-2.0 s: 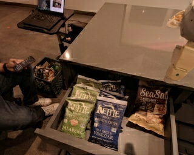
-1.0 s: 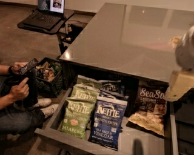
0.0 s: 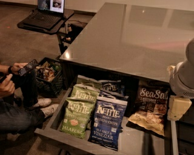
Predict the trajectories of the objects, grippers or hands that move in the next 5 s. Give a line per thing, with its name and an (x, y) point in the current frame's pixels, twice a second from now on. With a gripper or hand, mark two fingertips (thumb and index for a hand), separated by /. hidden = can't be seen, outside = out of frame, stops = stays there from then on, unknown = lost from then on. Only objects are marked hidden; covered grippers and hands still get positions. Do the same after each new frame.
black smartphone: (28, 68) (28, 68) (28, 69) (27, 69) (27, 70) (26, 70) stops
black ring-shaped controller: (1, 79) hidden hidden (4, 74) (7, 73) (10, 74) (13, 73) (14, 76) (14, 79) (6, 77) (1, 76)
robot gripper: (171, 119)/(169, 70) (163, 135)/(160, 89) (159, 140)/(157, 96) (155, 138)/(155, 96) (147, 132)/(151, 94) (145, 125)/(149, 93) (145, 120)/(149, 94) (146, 118)/(149, 94) (146, 117)/(149, 95) (147, 116)/(149, 98) (147, 112)/(149, 103)
hand on the left: (6, 80)/(12, 75) outside outside (10, 75)/(16, 69) (14, 73)/(20, 67) (18, 74)/(24, 68) (20, 73)/(27, 67) (23, 76)/(29, 71) (22, 80)/(28, 77) (11, 78)/(17, 75) (5, 78)/(11, 74)

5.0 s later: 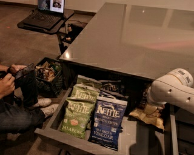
brown Sea Salt chip bag: (150, 106) (150, 106) (150, 106) (150, 113) (151, 117) (153, 119) (154, 122) (160, 122) (164, 117) (169, 111) (174, 106)
black ring-shaped controller: (1, 76) (1, 70) hidden hidden hidden hidden hidden hidden hidden hidden hidden
robot gripper: (147, 112)/(149, 103) (147, 112)/(149, 104) (147, 111)/(149, 104) (148, 106)/(149, 101) (150, 105)/(151, 100) (155, 105)/(155, 99) (159, 105)/(159, 99) (168, 108)/(168, 102) (172, 105)/(173, 99) (178, 94)/(179, 88) (181, 87)/(182, 81)
hand on the left: (5, 78)/(11, 74) (3, 72)/(8, 69) (0, 77)/(1, 74) outside outside outside outside outside outside outside outside

